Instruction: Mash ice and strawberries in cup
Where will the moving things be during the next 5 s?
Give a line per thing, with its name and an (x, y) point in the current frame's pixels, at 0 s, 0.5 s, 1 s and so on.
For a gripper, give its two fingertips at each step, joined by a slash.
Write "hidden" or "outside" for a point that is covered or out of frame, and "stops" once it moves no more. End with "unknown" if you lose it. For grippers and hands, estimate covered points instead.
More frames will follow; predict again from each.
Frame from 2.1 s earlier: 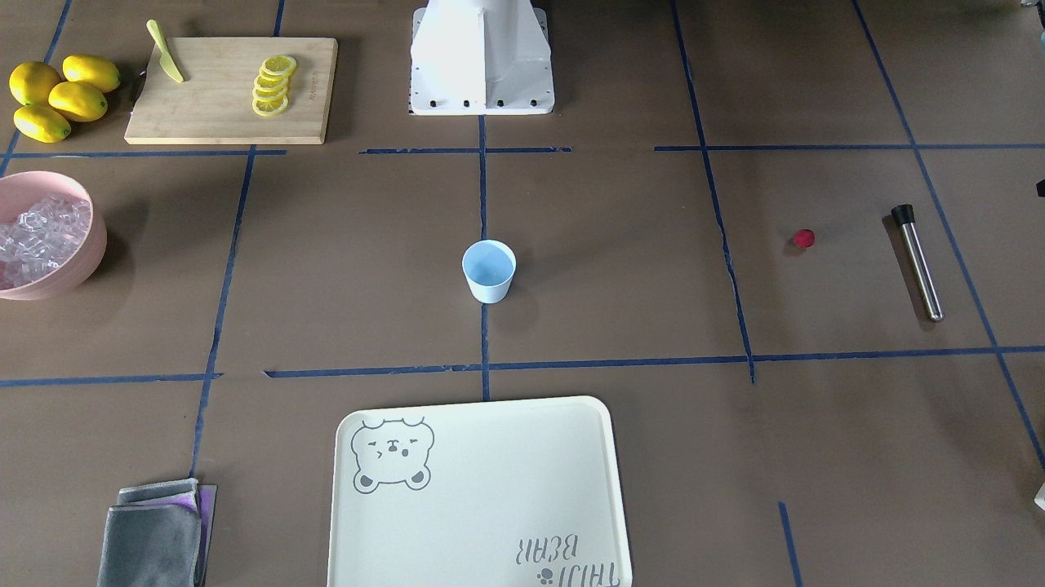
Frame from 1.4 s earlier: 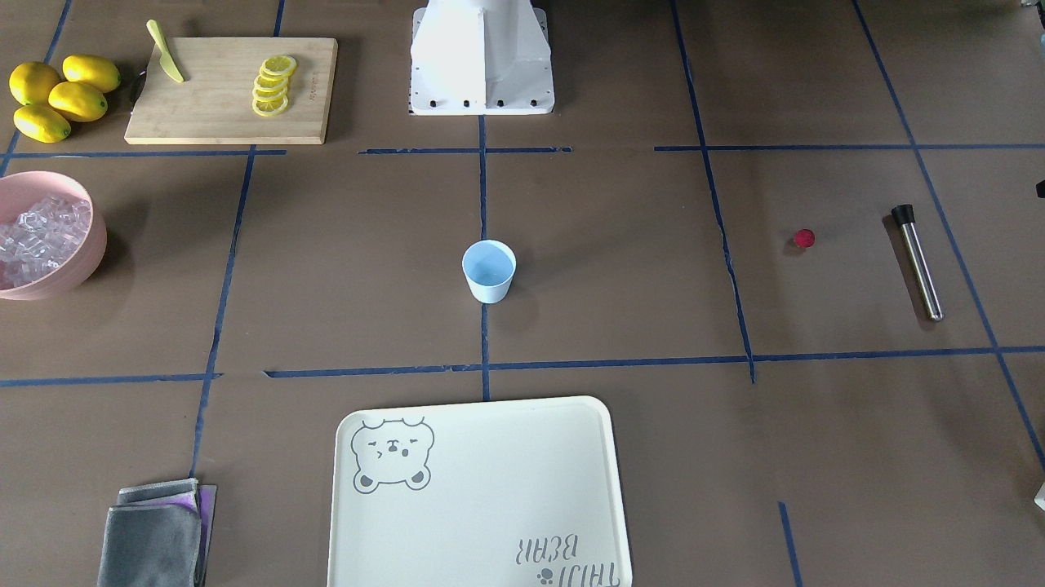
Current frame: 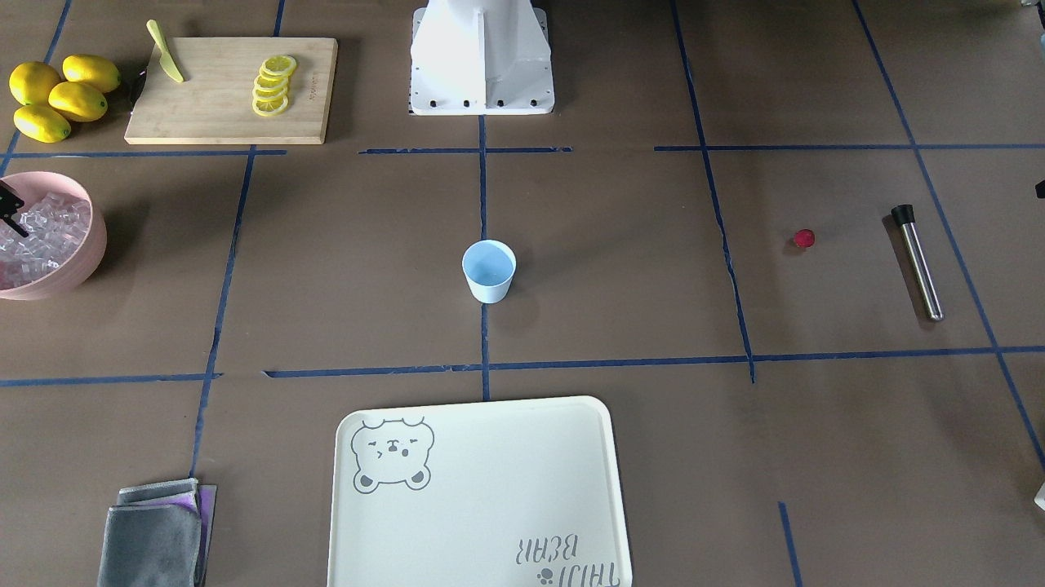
clear ice cube: (38, 254) (38, 254) (38, 254) (38, 254) (39, 254) (59, 251) (145, 247) (325, 241) (437, 243) (473, 252) (485, 256)
robot's right gripper: (26, 234)/outside (56, 232)/outside (58, 235)/(6, 266) (48, 246)/(27, 259) (47, 246)/(31, 255) (59, 239)/(40, 247) (184, 244)/(165, 249) (354, 227)/(337, 229) (466, 240)/(450, 241) (487, 253)/(471, 254) (497, 260)/(481, 261)

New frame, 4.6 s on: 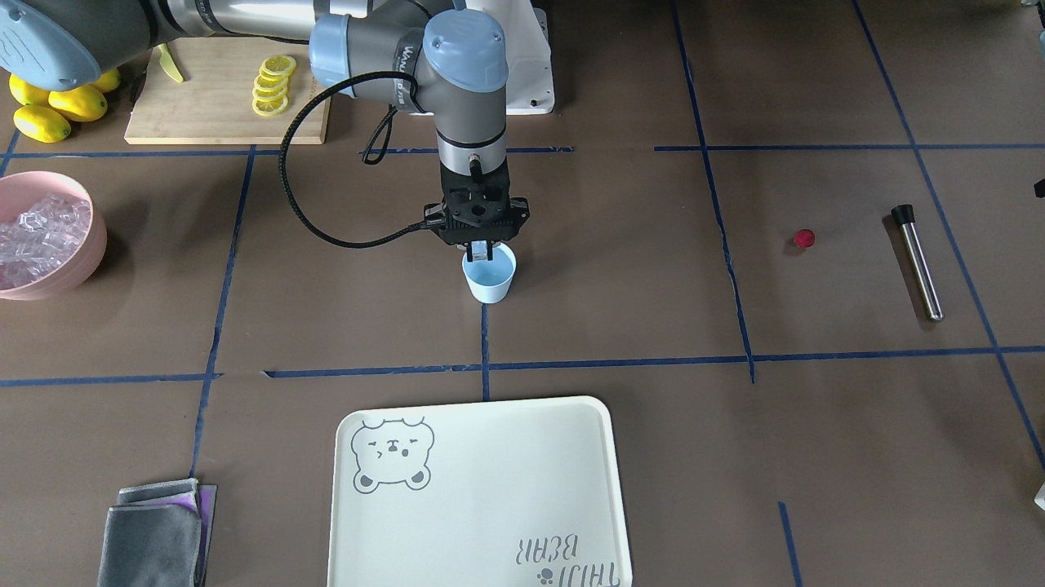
robot's right gripper: (488, 257)/(473, 258) (499, 260)/(483, 261) (511, 256)/(476, 259) (516, 255)/(454, 261) (391, 255)/(324, 269) (196, 224)/(123, 246) (86, 203)/(18, 226) (66, 210)/(3, 230) (56, 208)/outside (55, 212)/(0, 228) (46, 217)/(22, 225)

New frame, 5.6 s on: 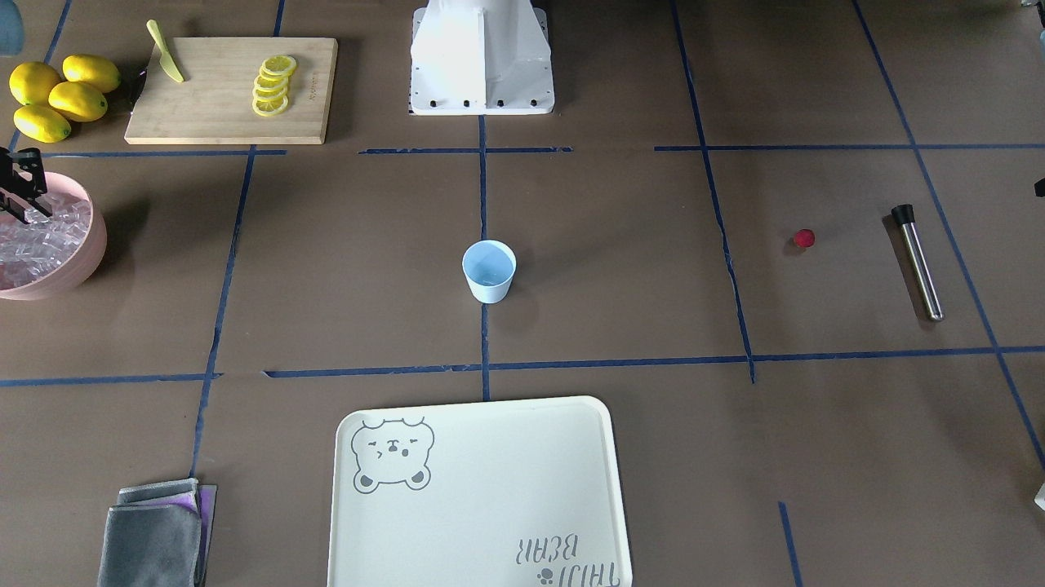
clear ice cube: (36, 218) (47, 230) (154, 252) (263, 266) (381, 254) (498, 242) (494, 246) (491, 255) (489, 266) (488, 277) (488, 277)
robot's right gripper: (51, 213)/(34, 218) (72, 247)/(54, 254) (198, 263)/(179, 269) (349, 262)/(330, 266) (452, 249)/(434, 251) (510, 240)/(493, 241) (501, 246)/(485, 246) (502, 244)/(481, 245) (520, 240)/(459, 244) (456, 265)/(389, 273) (335, 263)/(263, 278)

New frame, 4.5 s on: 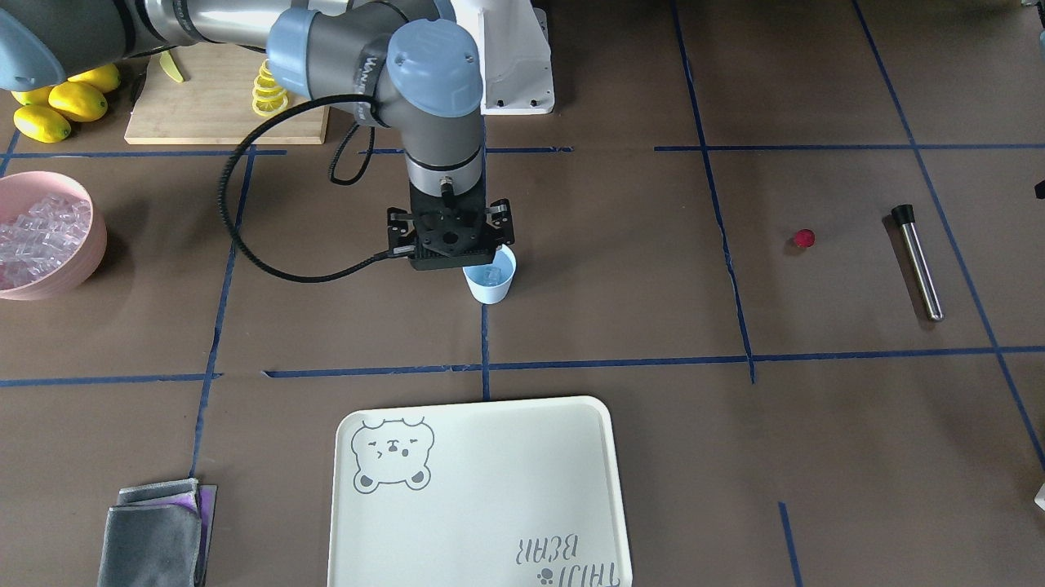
robot's right gripper: (463, 264)/(396, 272) (343, 264)/(271, 278) (201, 246)/(126, 268) (82, 214)/(9, 239) (39, 209)/outside (42, 216)/outside (55, 209)/outside (61, 204)/(9, 210) (67, 204)/(19, 209) (67, 206)/(24, 211) (55, 209)/(40, 211)

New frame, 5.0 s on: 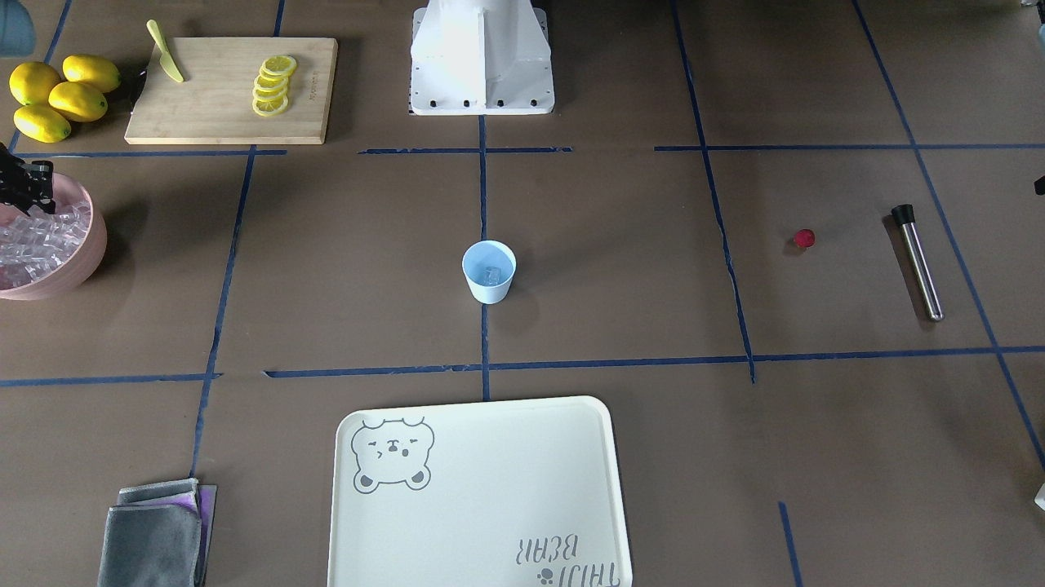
clear ice cube: (41, 214) (47, 210) (53, 206) (77, 217) (116, 232) (243, 238) (370, 245) (495, 251) (495, 260) (495, 269) (493, 272)
robot's right gripper: (55, 209)/(40, 211) (56, 201)/(41, 203) (64, 195)/(49, 198) (85, 214)/(68, 218) (155, 223)/(135, 226) (301, 213)/(282, 214) (445, 223)/(427, 222) (503, 245)/(487, 245) (504, 250)/(489, 250) (521, 249)/(470, 248) (498, 273)/(430, 272)

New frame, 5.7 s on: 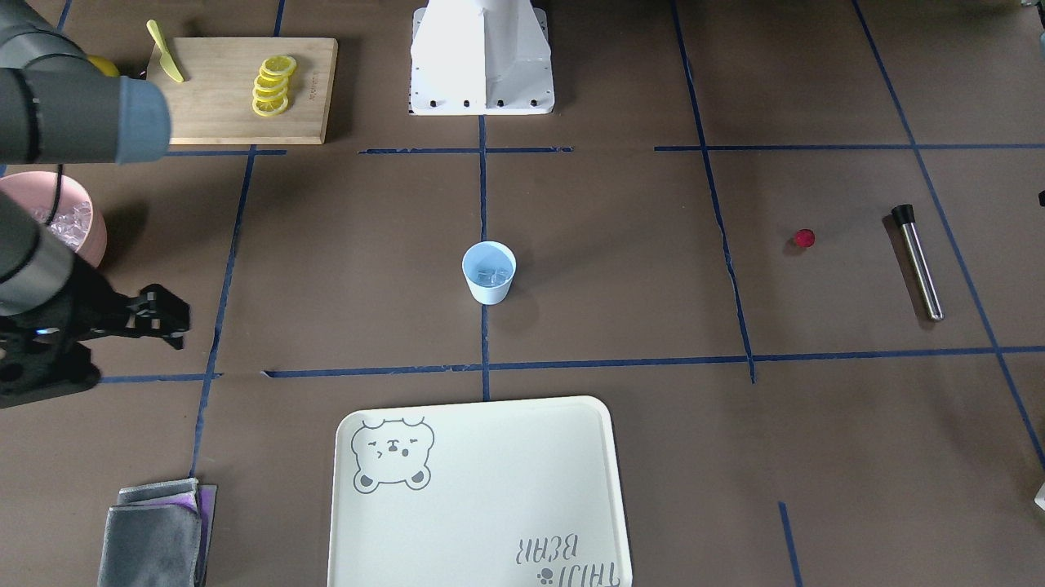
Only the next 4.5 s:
red strawberry: (803, 238) (803, 238) (803, 238) (803, 238) (803, 238) (803, 238) (803, 238) (803, 237) (787, 236) (752, 234)
robot's left gripper: outside outside outside/(1032, 229) (1018, 251)/(954, 237) (920, 251)/(863, 243) (860, 244)/(806, 238) (836, 239)/(787, 233) (818, 239)/(797, 237) (806, 233)/(790, 230) (768, 232)/(751, 229)
robot's right gripper: (187, 341)/(102, 357) outside outside outside outside outside outside outside outside outside

